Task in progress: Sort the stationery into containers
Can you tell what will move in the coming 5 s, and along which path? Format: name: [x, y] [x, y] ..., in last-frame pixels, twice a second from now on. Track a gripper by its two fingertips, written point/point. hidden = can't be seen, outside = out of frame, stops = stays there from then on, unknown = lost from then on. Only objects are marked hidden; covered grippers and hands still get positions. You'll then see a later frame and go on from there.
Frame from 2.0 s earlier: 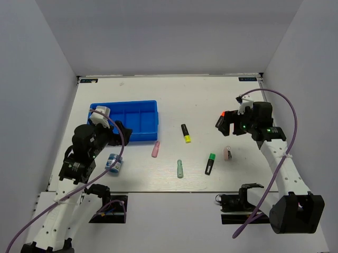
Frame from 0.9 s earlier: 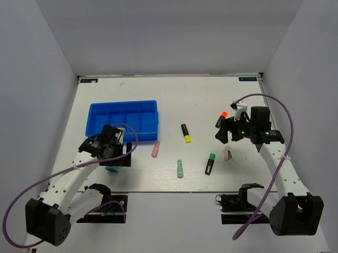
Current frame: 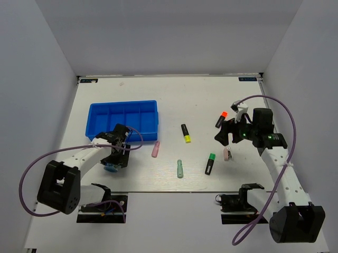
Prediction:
blue jar with white label: [112, 163] [117, 150] [109, 124] [101, 118] [99, 121] [100, 126] stops
robot's left gripper: [106, 164]/[121, 166] [108, 164]/[121, 166] [103, 129]/[117, 128] [93, 121]/[106, 121] [92, 124]/[105, 124] [99, 118]/[100, 118] [146, 153]/[156, 159] [150, 153]/[161, 158] [151, 150]/[162, 153] [156, 151]/[161, 151] [161, 157]/[165, 159]
robot's right gripper: [215, 137]/[228, 130] [215, 137]/[228, 130] [215, 137]/[228, 131] [214, 138]/[226, 132] [214, 139]/[226, 133] [215, 139]/[225, 133] [218, 140]/[227, 137] stops

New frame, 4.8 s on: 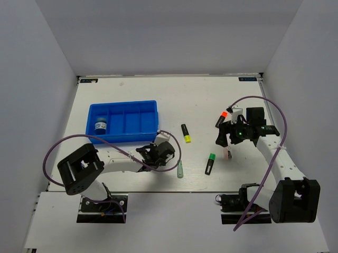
pink translucent tube: hidden hidden [121, 118] [119, 124] [117, 129] stops
green translucent tube: [180, 169] [180, 169] [180, 169] [180, 169] [180, 169] [181, 178] [182, 188] [182, 188] hidden hidden [180, 183]
robot's left gripper: [158, 156]/[162, 157] [143, 126]/[147, 127] [119, 119]/[123, 118] [110, 124]/[117, 123] [109, 125]/[123, 123] [105, 152]/[121, 150] [103, 156]/[120, 155] [106, 158]/[122, 157] stops
robot's right gripper: [217, 142]/[229, 137] [217, 141]/[227, 138] [216, 142]/[227, 137] [213, 145]/[224, 140] [194, 162]/[201, 156] [171, 165]/[181, 159] [175, 164]/[183, 159] [177, 174]/[180, 168] [185, 193]/[186, 183] [183, 190]/[184, 179] [180, 187]/[181, 179]

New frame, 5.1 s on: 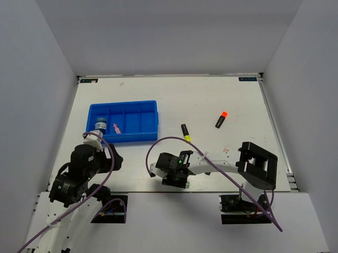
green translucent tube: [180, 183] [176, 178] [147, 143] [123, 116] [115, 116] [116, 124] hidden [116, 124] stops
robot's left gripper: [106, 159]/[122, 158] [102, 149]/[119, 148] [101, 138]/[116, 139] [102, 136]/[117, 138] [106, 140]/[121, 142] [115, 142]/[117, 143] [146, 140]/[147, 140] [177, 134]/[188, 135] [182, 134]/[192, 134] [180, 134]/[188, 134] [181, 135]/[185, 135]
robot's right gripper: [180, 186]/[180, 179] [177, 181]/[178, 177] [132, 137]/[134, 133] [121, 117]/[123, 115] [112, 117]/[116, 113] [119, 107]/[119, 107] [199, 95]/[200, 94] [223, 129]/[233, 128] [224, 130]/[233, 130] [226, 127]/[235, 129] [227, 125]/[236, 128]

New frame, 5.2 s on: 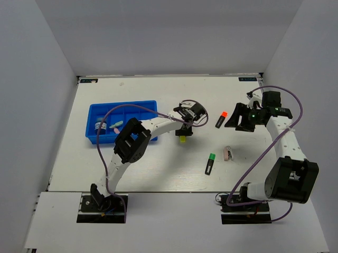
black highlighter with yellow cap: [183, 133] [174, 118] [132, 120] [130, 124] stops
black highlighter with orange cap: [221, 120] [221, 120] [221, 120] [221, 120] [221, 120] [220, 119] [219, 119] [198, 113] [161, 104] [133, 111] [135, 122]
robot's left gripper: [180, 136]/[184, 136] [171, 119]/[177, 120] [129, 121]/[134, 120] [126, 123]/[134, 122] [132, 117]/[132, 117] [123, 146]/[135, 147] [123, 154]/[135, 156] [123, 155]/[134, 157] [122, 156]/[132, 157] [117, 156]/[128, 156] [120, 157]/[126, 157]
robot's right gripper: [225, 125]/[235, 128] [223, 128]/[233, 130] [225, 129]/[230, 131] [221, 131]/[232, 133] [220, 117]/[230, 119] [214, 119]/[224, 119] [216, 122]/[221, 122] [209, 125]/[213, 125] [162, 110]/[165, 108] [131, 116]/[133, 115] [129, 118]/[134, 114]

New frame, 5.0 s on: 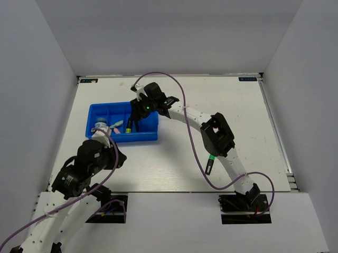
black highlighter with green cap: [210, 164] [210, 164] [210, 164] [210, 164] [209, 164] [200, 162] [183, 160] hidden [132, 122] [132, 125] hidden
robot's left gripper: [121, 156]/[126, 156] [151, 152]/[151, 152] [194, 157]/[206, 164] [204, 158]/[216, 164] [207, 162]/[213, 166] [197, 162]/[202, 164] [179, 151]/[183, 154] [141, 117]/[146, 117] [129, 122]/[134, 122] [126, 119]/[135, 118] [126, 139]/[138, 140]
robot's right gripper: [130, 118]/[134, 115] [171, 96]/[176, 94] [224, 126]/[232, 126] [233, 124]/[240, 126] [232, 125]/[239, 127] [233, 124]/[240, 126] [232, 125]/[239, 127] [231, 125]/[238, 127] [228, 129]/[237, 132] [227, 140]/[237, 140] [221, 152]/[232, 150]

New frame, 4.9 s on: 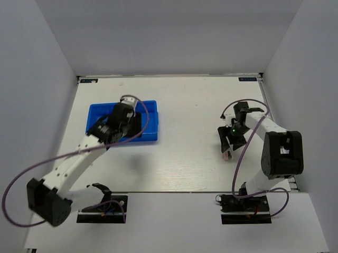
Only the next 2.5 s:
small pink stapler: [228, 153] [228, 153] [214, 140] [170, 120] [145, 118] [148, 126]
robot's left gripper: [130, 130]/[141, 130] [120, 150]/[133, 151] [119, 155]/[132, 156] [119, 155]/[131, 155] [117, 155]/[130, 155] [123, 155]/[123, 155]
robot's right gripper: [223, 151]/[233, 150] [226, 155]/[234, 153] [224, 154]/[229, 152] [164, 116]/[168, 113] [142, 121]/[147, 117] [150, 121]/[150, 121]

